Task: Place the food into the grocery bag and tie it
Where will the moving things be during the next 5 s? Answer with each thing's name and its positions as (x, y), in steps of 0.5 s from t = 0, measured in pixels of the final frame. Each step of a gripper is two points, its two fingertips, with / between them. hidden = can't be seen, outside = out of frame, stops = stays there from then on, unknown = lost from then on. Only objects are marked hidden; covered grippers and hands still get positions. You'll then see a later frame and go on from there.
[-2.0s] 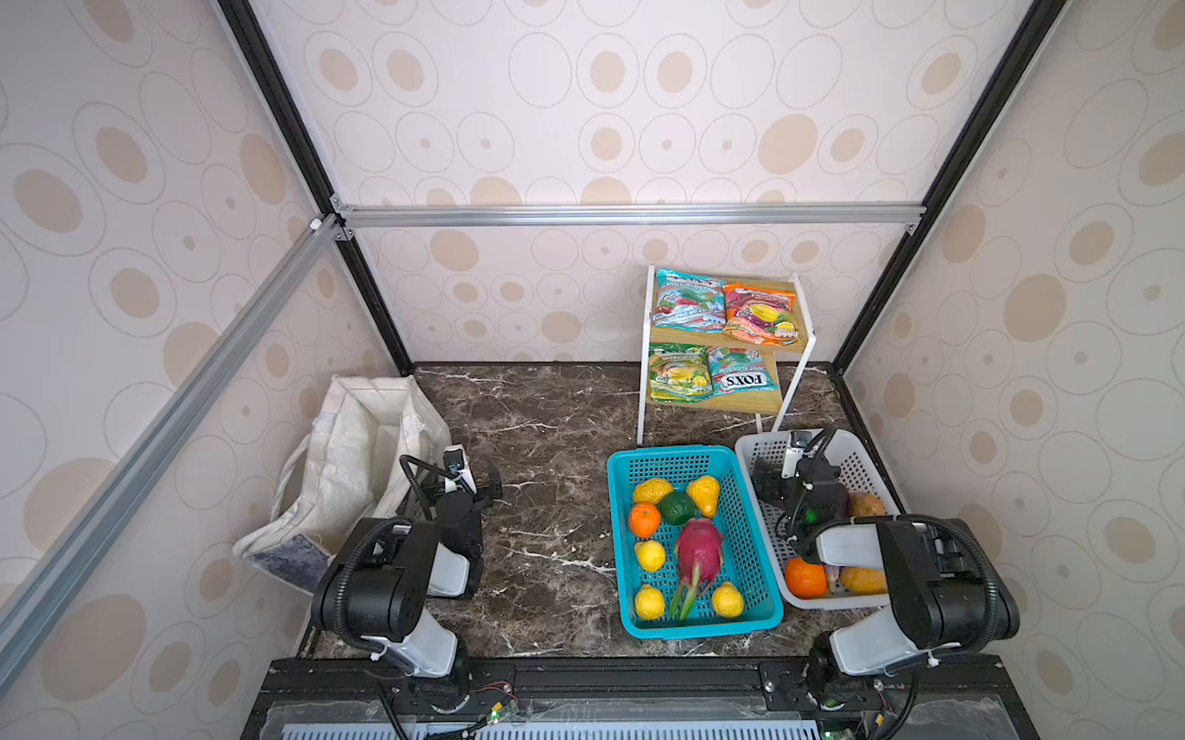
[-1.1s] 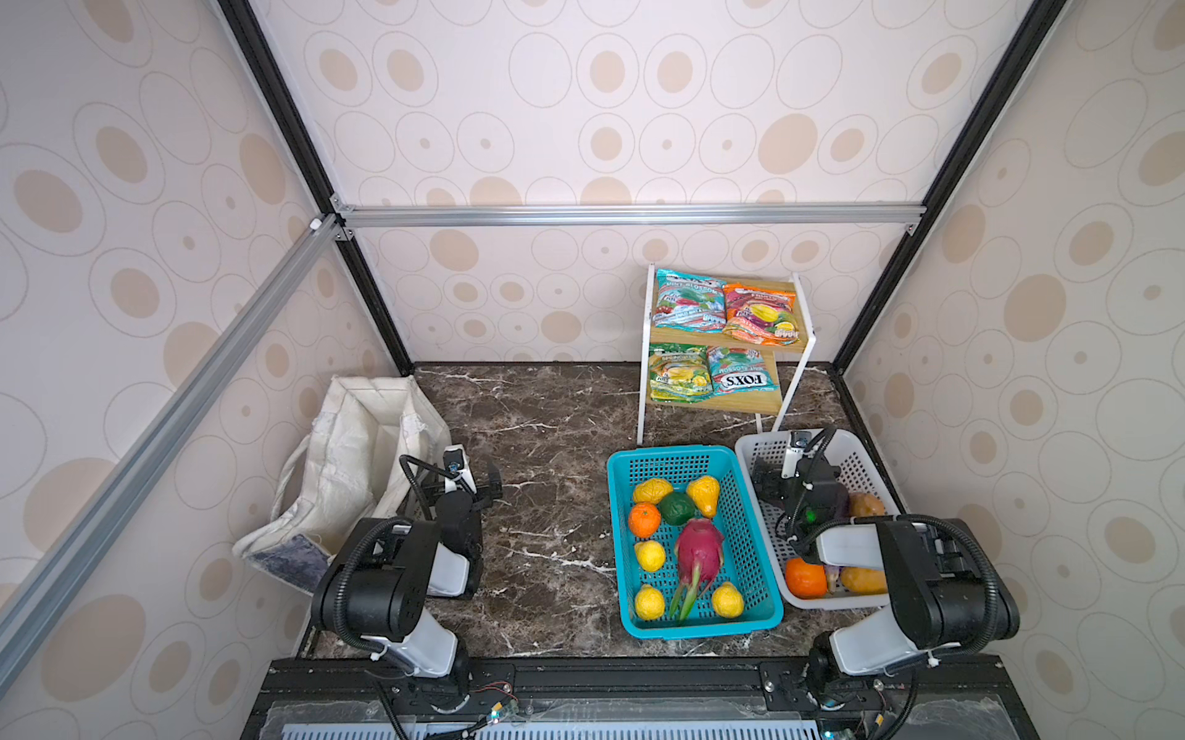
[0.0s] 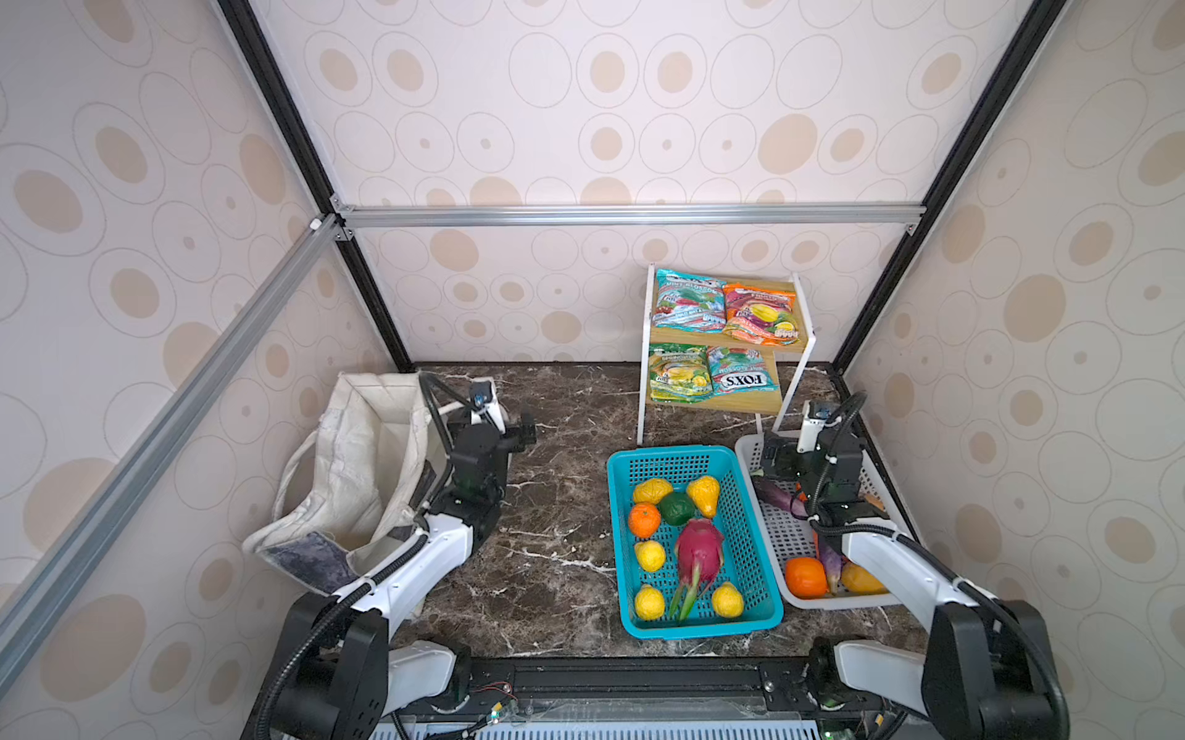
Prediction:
cream canvas tote bag: (359, 485) (365, 487) (367, 487) (368, 487) (401, 479) (499, 455) (507, 458) (508, 455) (510, 460) (512, 476) (516, 478)
robot's left gripper: (475, 400)/(524, 395) (491, 398)/(535, 391) (460, 410)/(504, 403) (414, 442)/(439, 437) (487, 435)/(487, 435) (561, 419)/(569, 418) (533, 388)/(556, 386) (474, 375)/(508, 375) (492, 394)/(492, 394) (496, 423)/(506, 422) (503, 424)/(503, 424)
robot's right gripper: (766, 431)/(814, 433) (743, 426)/(786, 423) (734, 433)/(772, 432) (729, 433)/(765, 433) (687, 441)/(722, 434) (624, 453)/(659, 442) (583, 458)/(619, 451) (549, 435)/(578, 438) (563, 446)/(567, 446) (594, 426)/(607, 424) (576, 473)/(585, 471)

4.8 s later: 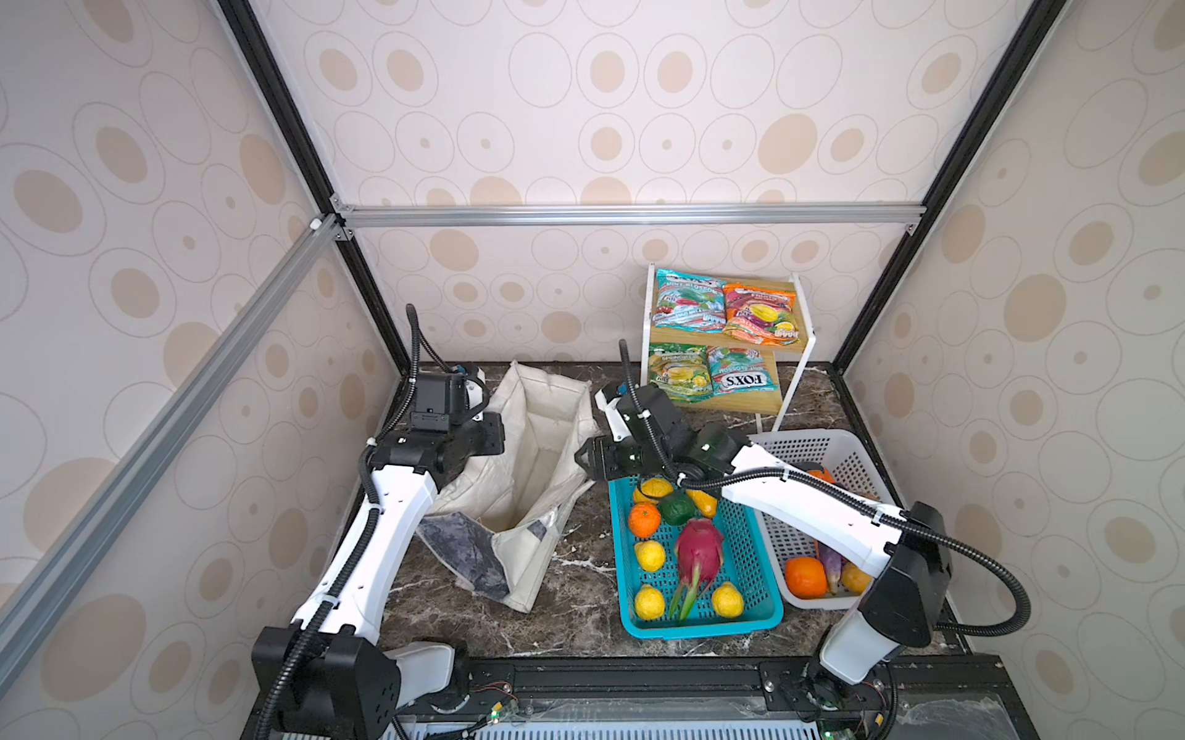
cream canvas tote bag: (511, 481) (522, 474) (530, 470) (527, 474) (538, 468) stops
pink dragon fruit: (698, 559) (698, 559) (698, 559) (698, 559) (698, 558) (698, 557) (698, 557) (698, 557) (698, 557) (695, 557) (692, 523)
robot's left gripper: (497, 425)/(506, 424) (491, 417)/(491, 417) (479, 417)/(486, 415) (485, 422)/(485, 422) (442, 419)/(442, 419) (467, 426)/(467, 426) (468, 429)/(468, 429) stops
robot's right gripper: (576, 457)/(600, 452) (585, 461)/(585, 461) (604, 440)/(619, 436) (586, 457)/(590, 456) (640, 452)/(640, 452) (607, 446)/(626, 442) (660, 426)/(708, 414) (694, 526)/(741, 517) (676, 547)/(722, 539) (673, 553)/(711, 545) (678, 533)/(715, 524)

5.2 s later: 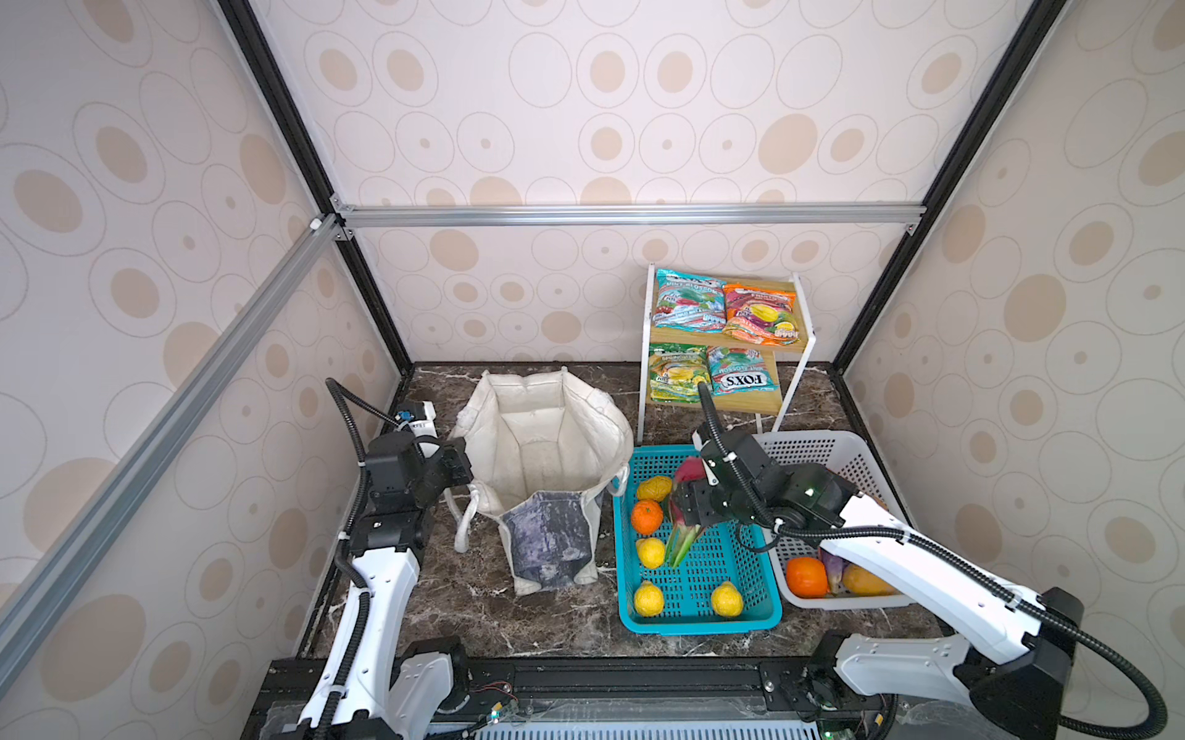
pink dragon fruit: (691, 503) (610, 410) (539, 448) (544, 479) stops
robot's right gripper: (676, 496)/(714, 486) (590, 404)/(626, 387) (526, 454)/(556, 436) (531, 479)/(561, 463) (522, 477)/(562, 457) (521, 419)/(568, 400) (596, 433)/(646, 411) (678, 461)/(726, 456) (672, 485)/(710, 482) (666, 500)/(702, 499) (663, 505)/(694, 504)

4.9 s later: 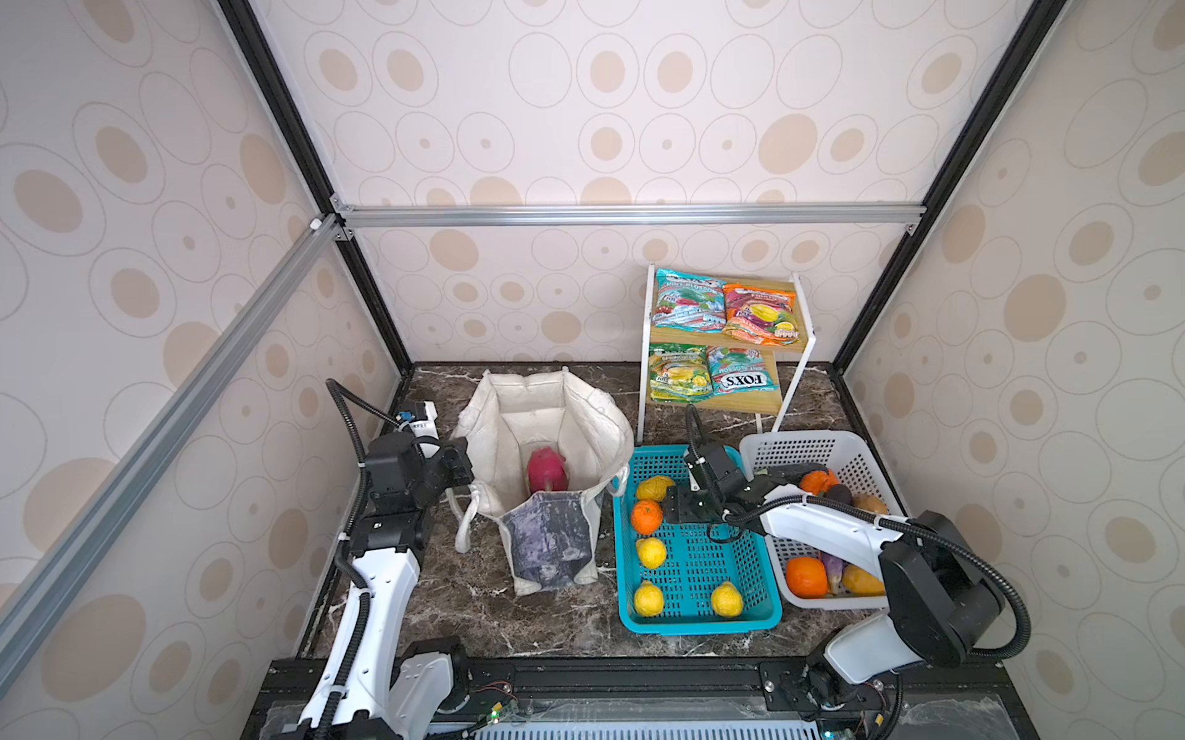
dark green avocado: (679, 505) (678, 505) (667, 442) (557, 425) hidden hidden hidden hidden hidden hidden hidden
robot's right gripper: (664, 505)/(695, 505) (665, 510)/(692, 510) (652, 448)/(679, 443) (541, 440)/(566, 429) (529, 474)/(555, 462) (522, 473)/(563, 453) (566, 416)/(618, 400) (662, 497)/(709, 488) (634, 510)/(671, 509) (631, 518)/(664, 517) (637, 521)/(666, 521)

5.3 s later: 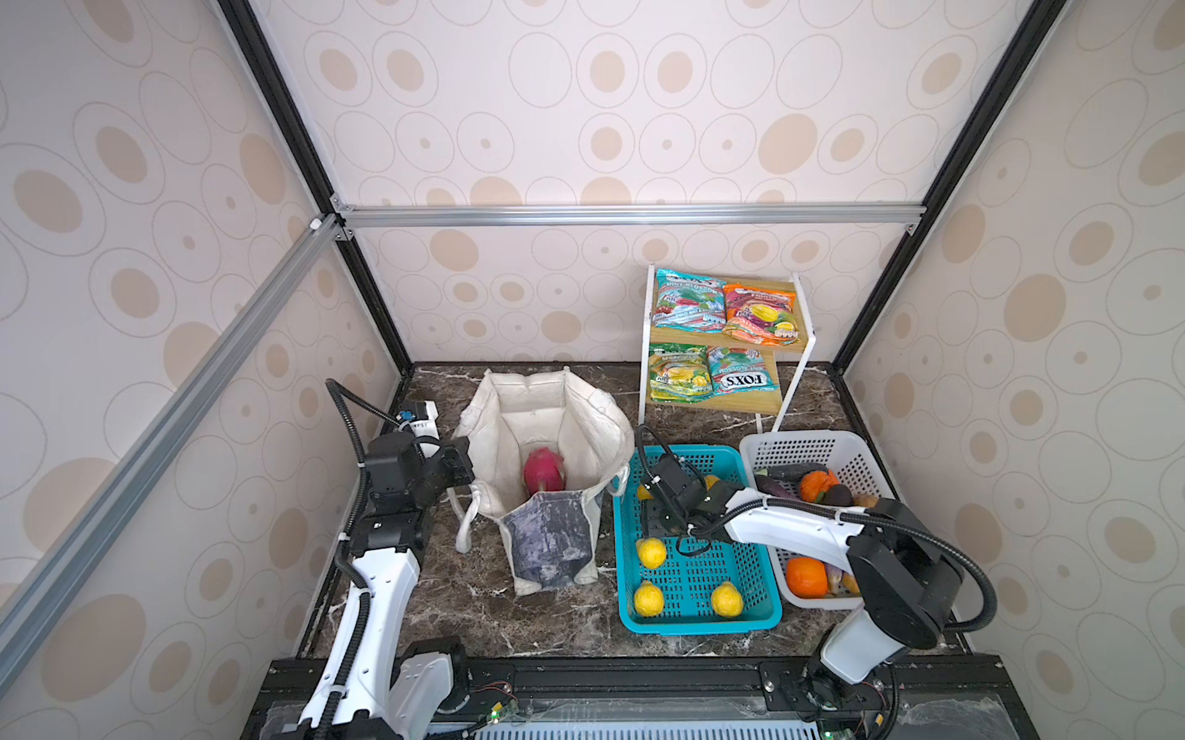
cream canvas tote bag: (542, 474) (542, 474) (542, 474) (542, 474) (543, 473) (542, 467) (536, 445) (537, 444) (538, 460) stops
small orange: (650, 516) (637, 449) hidden hidden hidden (551, 499) (551, 488) (561, 483) hidden hidden hidden
robot's left gripper: (469, 438)/(469, 438) (469, 438)/(469, 438) (471, 437)/(471, 437) (472, 437)/(472, 437) (471, 437)/(471, 437) (477, 434)/(477, 434) (455, 383)/(455, 383) (465, 415)/(465, 415) stops
robot's right gripper: (642, 519)/(669, 517) (647, 458)/(675, 455) (536, 452)/(562, 442) (535, 499)/(565, 486) (542, 462)/(587, 446) (605, 457)/(619, 456) (600, 421)/(600, 421) (610, 430)/(611, 430) (622, 370)/(673, 362) (718, 305)/(775, 309) (709, 311)/(755, 315)

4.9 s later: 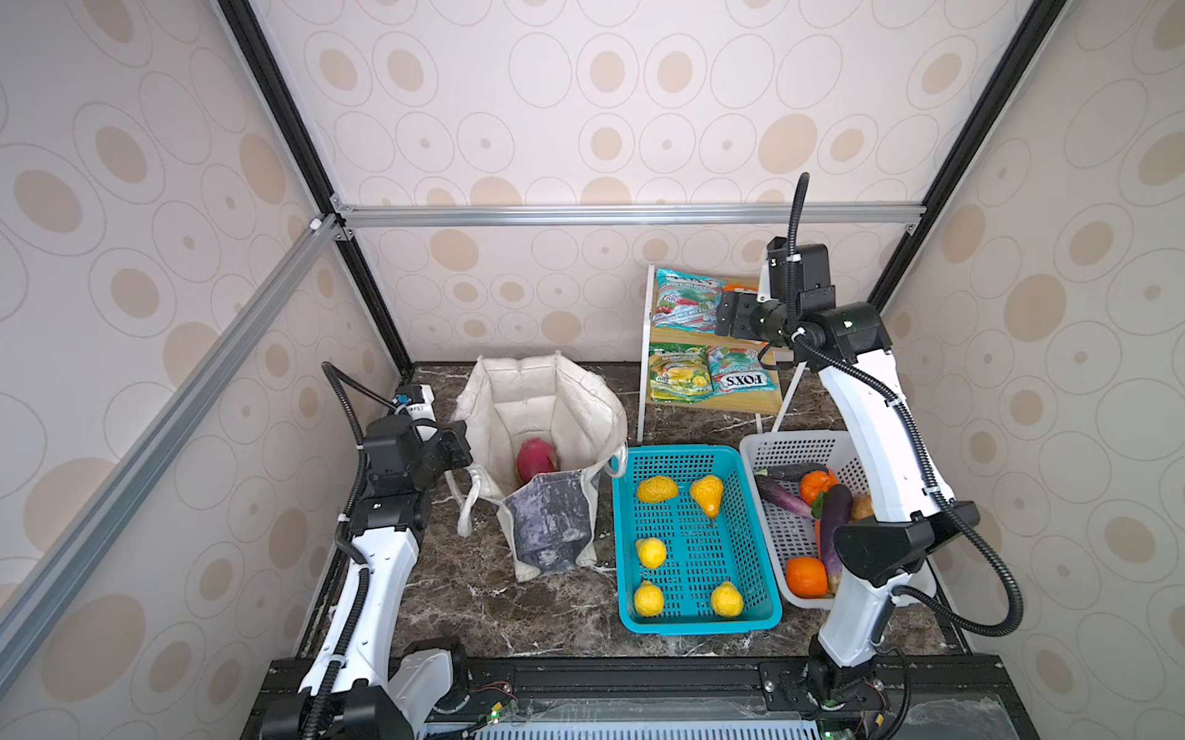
teal and red candy packet: (689, 300) (689, 300) (689, 300) (689, 300) (689, 300) (687, 305) (688, 311) (690, 316) (682, 323) (648, 346) (614, 369)
robot's right gripper: (715, 312)/(763, 316) (695, 311)/(727, 316) (700, 317)/(732, 323) (697, 320)/(725, 325) (694, 326)/(721, 332) (707, 330)/(709, 331) (700, 343)/(717, 349) (701, 336)/(717, 342) (699, 343)/(700, 343) (692, 326)/(692, 326) (635, 355)/(635, 355)

